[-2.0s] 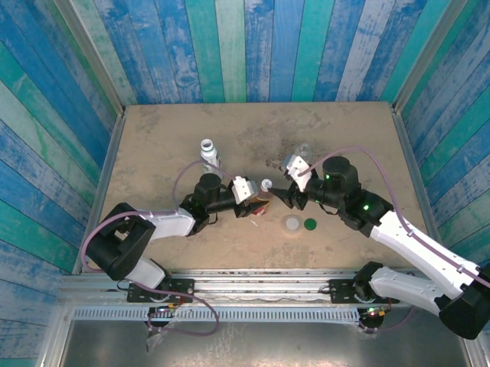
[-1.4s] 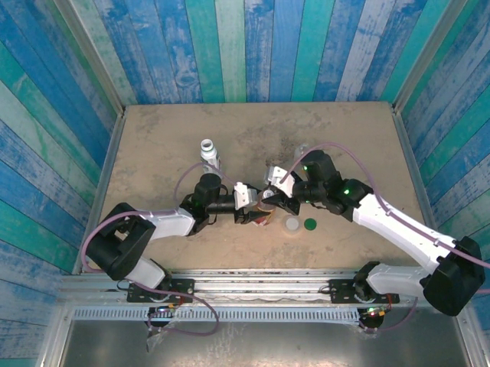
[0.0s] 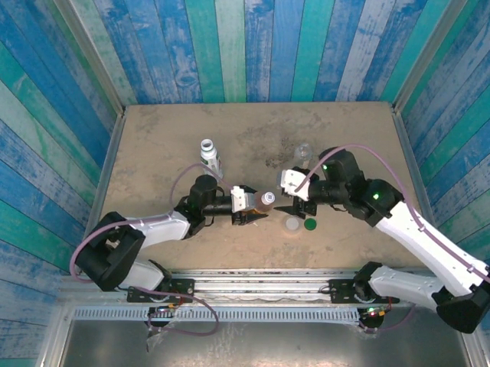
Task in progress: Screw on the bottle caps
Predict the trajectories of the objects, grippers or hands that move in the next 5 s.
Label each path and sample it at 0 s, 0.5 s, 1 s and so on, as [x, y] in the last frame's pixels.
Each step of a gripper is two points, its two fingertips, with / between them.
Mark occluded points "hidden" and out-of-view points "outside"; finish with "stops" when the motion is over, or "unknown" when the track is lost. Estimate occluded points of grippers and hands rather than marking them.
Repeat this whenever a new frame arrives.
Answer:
amber tea bottle: [260, 206] [259, 206] [258, 204] [256, 197] [254, 190] [252, 187] [251, 185] [249, 183] [253, 190] [259, 199] [259, 201]
small white cap: [269, 198] [268, 198] [267, 196] [266, 189] [265, 183] [264, 180] [262, 178] [261, 176] [264, 184] [269, 196] [268, 197]
left gripper: [269, 216]/[261, 193] [268, 217]/[260, 194] [267, 214]/[259, 192] [266, 206]/[256, 185] [264, 197]/[254, 177] [263, 193]/[253, 173] [261, 190]/[253, 170] [260, 188]/[252, 167] [264, 195]/[256, 175] [272, 209]/[265, 187] [271, 213]/[264, 189]
right gripper: [273, 208]/[278, 184] [268, 207]/[271, 188] [264, 205]/[268, 188] [264, 200]/[269, 181] [264, 195]/[270, 174] [262, 190]/[268, 172] [259, 184]/[266, 170] [256, 178]/[264, 169] [263, 187]/[269, 174] [269, 206]/[271, 186] [267, 205]/[269, 189]

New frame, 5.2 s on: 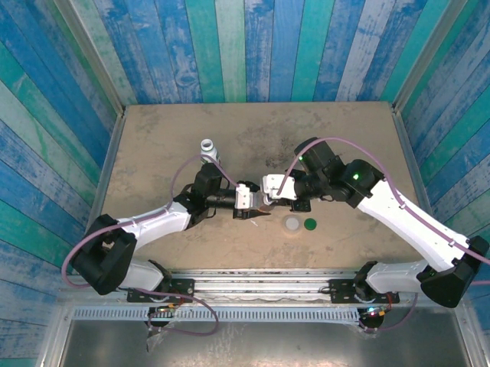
amber tea bottle: [259, 202] [258, 192] [253, 189] [257, 195] [259, 201] [259, 198] [259, 173] [259, 174] [264, 200] [263, 205] [266, 196]
small white cap: [268, 198] [268, 187] [265, 181] [266, 189] [265, 196] [263, 191] [267, 161] [267, 161] [271, 190] [269, 197] [271, 188]
left gripper: [271, 214]/[264, 190] [271, 201]/[261, 181] [267, 194]/[256, 175] [271, 204]/[261, 182] [271, 213]/[264, 187] [273, 206]/[264, 183] [269, 179]/[256, 161] [269, 180]/[257, 162] [276, 209]/[267, 183] [275, 216]/[267, 189] [277, 205]/[267, 181]
right gripper: [266, 205]/[269, 190] [265, 193]/[270, 180] [260, 183]/[269, 174] [263, 194]/[272, 176] [257, 206]/[261, 187] [256, 197]/[263, 183] [258, 162]/[271, 154] [259, 164]/[279, 150] [262, 200]/[269, 175] [261, 203]/[266, 183] [262, 193]/[270, 180]

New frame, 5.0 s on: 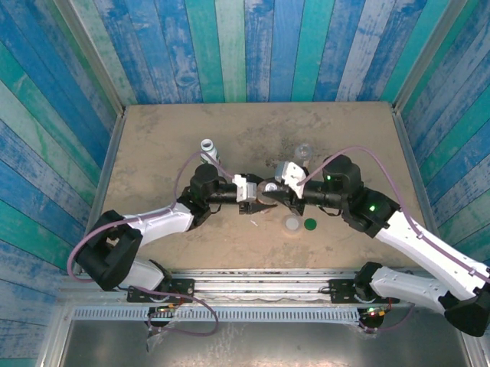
amber tea bottle: [266, 196] [264, 194] [261, 192] [262, 202] [261, 202] [258, 187] [253, 177] [264, 186] [268, 191] [273, 187] [281, 165]
small white cap: [271, 188] [269, 185] [266, 181] [266, 193] [265, 193] [263, 174] [260, 164] [272, 179] [275, 181] [280, 174] [285, 150]
left gripper: [277, 205]/[267, 181] [276, 201]/[264, 178] [274, 197]/[261, 176] [273, 211]/[265, 186] [272, 212]/[263, 185] [270, 192]/[256, 171] [263, 183]/[249, 166] [279, 193]/[264, 172] [280, 199]/[269, 175] [279, 202]/[270, 172] [263, 204]/[246, 180]
right gripper: [262, 193]/[270, 180] [262, 188]/[273, 169] [263, 182]/[277, 157] [257, 202]/[266, 179] [255, 198]/[264, 183] [253, 176]/[264, 165] [253, 163]/[265, 157] [266, 172]/[281, 154] [265, 186]/[276, 168] [271, 177]/[282, 166] [277, 151]/[287, 144]

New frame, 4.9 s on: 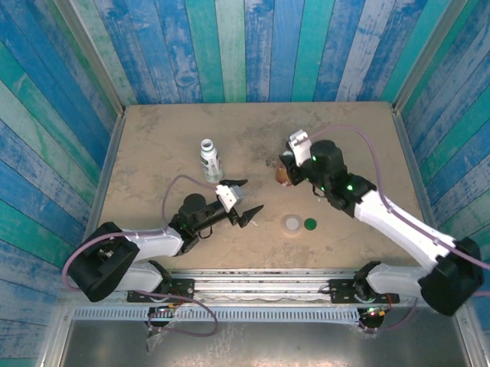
amber tea bottle: [284, 170] [271, 144] [268, 139] stops
small white cap: [288, 156] [274, 128] [270, 121] stops
clear bottle: hidden [302, 158] [302, 158] [302, 158] [302, 158] [302, 159] [299, 162] [291, 166] [284, 171] [280, 173] [277, 174]
left gripper: [264, 205]/[248, 180] [258, 202]/[240, 180] [258, 200]/[239, 179] [261, 201]/[242, 179] [264, 201]/[246, 178] [265, 201]/[247, 178] [268, 198]/[250, 176] [275, 192]/[258, 170] [282, 185]/[266, 164] [284, 183]/[269, 163] [283, 183]/[269, 167]
right gripper: [279, 157]/[290, 150] [265, 127]/[277, 122] [261, 122]/[273, 116] [273, 129]/[287, 125] [289, 138]/[304, 136] [294, 144]/[307, 142] [293, 150]/[305, 146] [286, 156]/[298, 151] [278, 162]/[291, 155] [274, 165]/[287, 157] [272, 166]/[285, 158]

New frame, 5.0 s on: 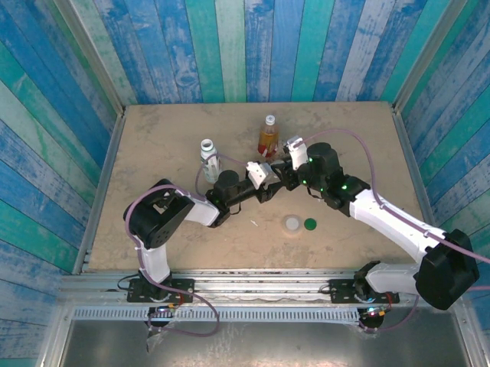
clear bottle: [277, 174] [270, 184] [264, 192] stops
wide translucent cap: [292, 224] [292, 224] [292, 224] [291, 224] [290, 224] [289, 224] [287, 218] [282, 204] [277, 196] [274, 192] [271, 186]
left gripper: [283, 183]/[269, 167] [281, 190]/[265, 174] [277, 198]/[261, 183] stops
right gripper: [272, 166]/[285, 158] [282, 175]/[298, 166] [285, 201]/[301, 194] [282, 218]/[298, 212] [281, 221]/[297, 215] [279, 224]/[295, 218] [278, 220]/[292, 212] [275, 208]/[287, 199] [270, 201]/[282, 190] [268, 198]/[280, 186] [264, 191]/[276, 181]

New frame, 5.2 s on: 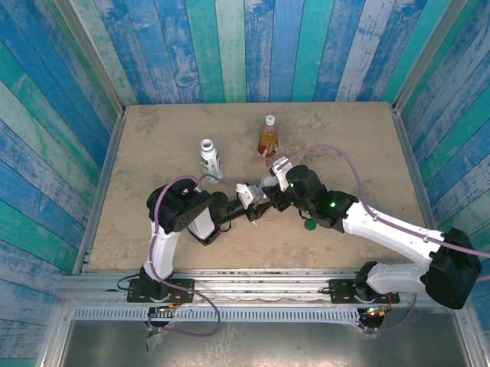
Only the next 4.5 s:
clear bottle: [264, 194] [264, 194] [265, 194] [265, 195] [268, 199] [272, 205] stops
wide translucent cap: [269, 184] [266, 184] [267, 187] [268, 187] [271, 192] [273, 197] [273, 197] stops
left gripper: [275, 201]/[261, 186] [275, 201]/[261, 186] [276, 202]/[262, 187] [276, 202]/[262, 187] [279, 206]/[265, 190] [282, 212]/[269, 193] stops
right gripper: [262, 188]/[275, 178] [259, 190]/[272, 178] [260, 192]/[273, 180] [262, 192]/[276, 180] [269, 190]/[284, 180] [270, 189]/[282, 188] [272, 189]/[284, 187] [274, 190]/[285, 186] [274, 188]/[285, 186] [277, 191]/[288, 187]

